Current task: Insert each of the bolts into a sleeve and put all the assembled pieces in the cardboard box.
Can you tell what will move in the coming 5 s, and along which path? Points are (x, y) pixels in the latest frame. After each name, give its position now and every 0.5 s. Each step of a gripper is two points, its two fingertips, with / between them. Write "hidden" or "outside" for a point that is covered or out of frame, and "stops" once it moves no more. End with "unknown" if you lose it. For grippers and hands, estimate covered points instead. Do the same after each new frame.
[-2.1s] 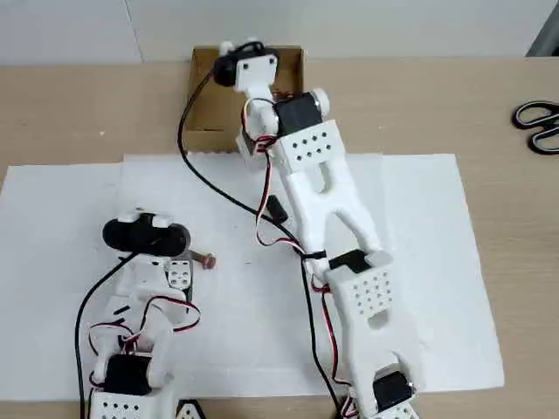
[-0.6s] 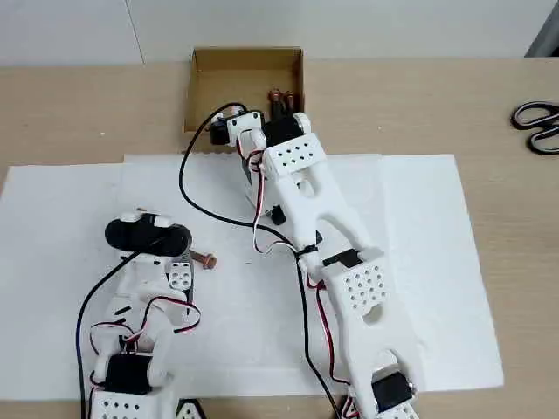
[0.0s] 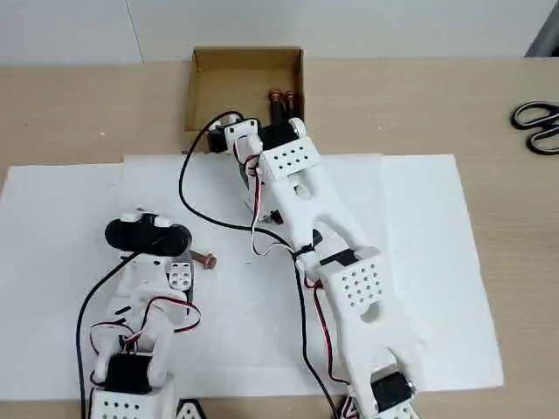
black sleeve: (277, 209) (277, 209) (289, 197) (322, 205) (365, 233) (389, 256) (390, 267) (399, 268) stops
left gripper: (169, 229)/(177, 230) (169, 229)/(177, 230) (163, 229)/(171, 230) (147, 216)/(156, 217) (127, 195)/(138, 196) (117, 199)/(128, 203) (138, 229)/(144, 241) (169, 235)/(172, 258) (183, 237)/(184, 266) (193, 242)/(192, 266) (197, 249)/(195, 262)
right gripper: (267, 216)/(289, 207) (269, 213)/(286, 206) (281, 199)/(297, 192) (315, 205)/(331, 201) (358, 230)/(373, 232) (382, 252)/(397, 256) (384, 261)/(398, 267) (393, 263)/(407, 268) stops

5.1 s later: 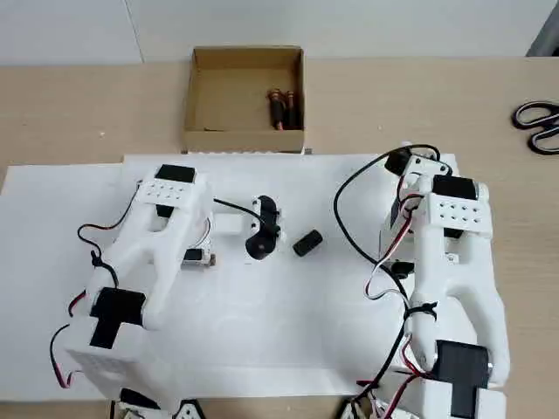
copper bolt: (188, 253) hidden (210, 177) (210, 186) (210, 199) (220, 216) (236, 227) (252, 240) (260, 255) (266, 260) (274, 258)
black sleeve: (401, 269) (410, 271) (423, 256) (387, 250) (319, 257) (273, 263) (266, 264) (270, 261) hidden hidden hidden
left gripper: (197, 251)/(196, 261) (202, 217)/(204, 225) (204, 182)/(214, 187) (202, 177)/(215, 178) (197, 188)/(211, 183) (204, 202)/(220, 194) (220, 213)/(237, 206) (239, 228)/(256, 223) (250, 245)/(267, 244) (240, 248)/(257, 249) (223, 244)/(241, 247)
right gripper: (395, 264)/(409, 269) (403, 267)/(418, 272) (414, 256)/(431, 259) (377, 253)/(395, 251) (310, 262)/(327, 253) (264, 270)/(281, 257) (256, 269)/(274, 257) (261, 267)/(277, 253) (263, 270)/(278, 256) (264, 272)/(279, 259) (268, 269)/(284, 257)

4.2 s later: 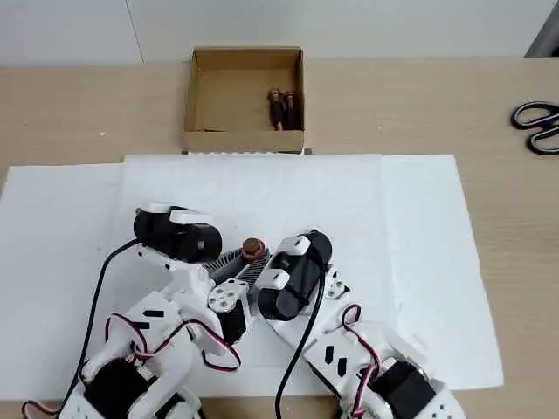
copper bolt: (261, 261) (269, 259) (277, 257) (294, 240) (303, 186) (303, 128) (282, 89) (250, 97) (230, 107) (225, 108) (225, 108)
black sleeve: hidden hidden hidden (290, 259) hidden hidden hidden hidden (236, 119) stops
left gripper: (250, 251)/(267, 251) (233, 246)/(251, 249) (217, 242)/(234, 246) (191, 234)/(202, 237) (179, 232)/(188, 233) (172, 232)/(180, 232) (173, 233)/(181, 234) (173, 233)/(181, 234) (171, 232)/(180, 233) (163, 221)/(179, 221) (150, 224)/(176, 218)
right gripper: (262, 273)/(277, 260) (266, 271)/(281, 258) (269, 268)/(286, 256) (283, 252)/(301, 241) (294, 197)/(312, 189) (296, 140)/(313, 134) (280, 101)/(296, 96) (250, 111)/(266, 104) (242, 125)/(266, 117) (252, 134)/(279, 126) (267, 150)/(293, 147)

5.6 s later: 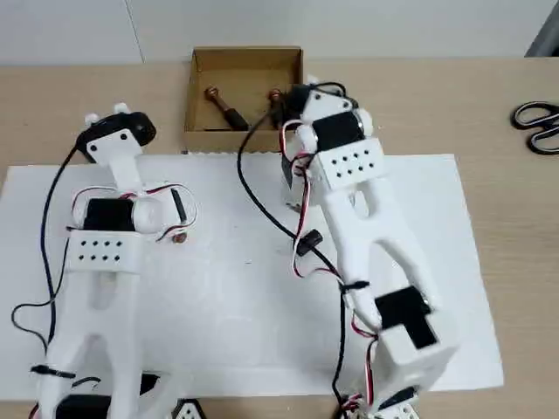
black sleeve: (307, 243) (307, 243) (307, 243) (307, 243) (307, 236) (307, 225) (307, 215) (324, 209) (350, 208) (361, 207) (372, 206)
left gripper: (142, 228)/(170, 216) (142, 228)/(170, 216) (142, 228)/(170, 216) (142, 228)/(170, 216) (139, 224)/(167, 212) (133, 217)/(162, 205) (127, 210)/(157, 198) (123, 200)/(153, 188) (121, 189)/(151, 179) (130, 182)/(154, 185) (138, 175)/(156, 191)
right gripper: (292, 206)/(315, 210) (291, 229)/(316, 244) (295, 232)/(316, 249) (300, 235)/(314, 251) (302, 229)/(313, 244) (301, 218)/(312, 232) (301, 207)/(312, 220) (318, 201)/(329, 214) (345, 199)/(354, 213) (356, 198)/(365, 212) (368, 197)/(376, 211)

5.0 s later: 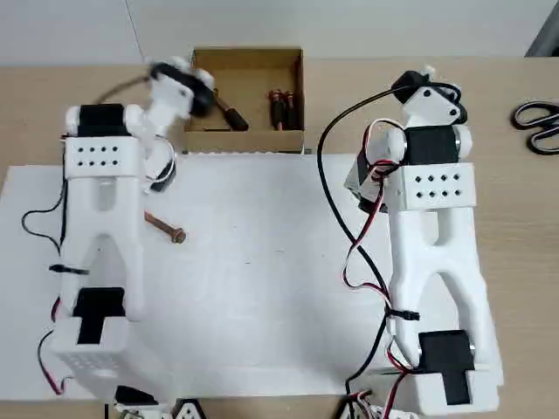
copper bolt: (162, 226) (162, 226) (162, 226) (163, 226) (165, 223) (167, 221) (170, 207) (174, 184) (177, 161) (170, 99) (190, 120)
black sleeve: (372, 206) (372, 206) (372, 206) (372, 206) (372, 206) (372, 206) (369, 206) (363, 206) (358, 206) hidden (392, 189)
white paper sheet: (252, 260) (252, 260) (252, 260) (252, 260) (252, 260) (253, 260) (259, 261) (266, 263) (273, 265) stops
left gripper: (138, 175)/(156, 191) (149, 183)/(153, 211) (153, 194)/(155, 223) (159, 207)/(159, 235) (166, 214)/(165, 230) (172, 217)/(171, 227) (175, 203)/(174, 214) (178, 181)/(177, 192) (180, 159)/(179, 170) (168, 96)/(176, 105) (183, 119)/(197, 125)
right gripper: (368, 197)/(376, 211) (368, 197)/(376, 211) (368, 197)/(376, 211) (368, 197)/(376, 211) (368, 197)/(376, 211) (368, 197)/(376, 211) (364, 197)/(373, 211) (359, 197)/(368, 211) (353, 197)/(363, 211) (371, 196)/(389, 203) (376, 191)/(405, 194)

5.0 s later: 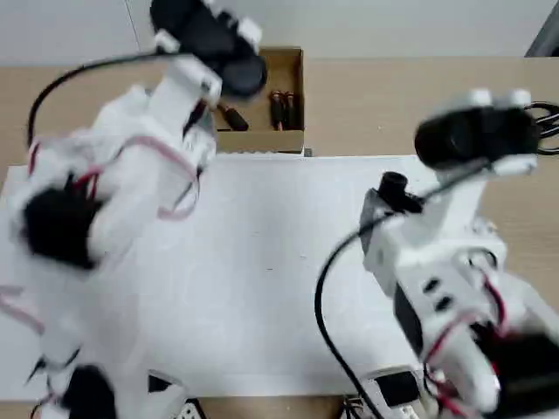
copper bolt: (190, 120) (153, 111) (167, 163) (205, 208) (225, 231) (229, 235) (240, 250) (244, 263) (249, 267) (256, 270) (259, 269)
black sleeve: (392, 189) (387, 219) (329, 229) (284, 251) (260, 264) (256, 266) (258, 266) (259, 272) stops
left gripper: (183, 119)/(197, 125) (142, 110)/(164, 107) (154, 159)/(174, 148) (193, 203)/(212, 194) (211, 223)/(229, 215) (212, 226)/(230, 219) (225, 240)/(244, 236) (229, 254)/(249, 251) (222, 257)/(251, 262) (212, 257)/(253, 272) (205, 256)/(244, 272)
right gripper: (376, 191)/(405, 194) (369, 221)/(399, 217) (314, 231)/(341, 223) (271, 254)/(288, 240) (247, 268)/(262, 250) (242, 270)/(257, 250) (246, 270)/(259, 249) (247, 273)/(257, 252) (248, 275)/(257, 252) (249, 276)/(258, 251) (248, 275)/(260, 249)

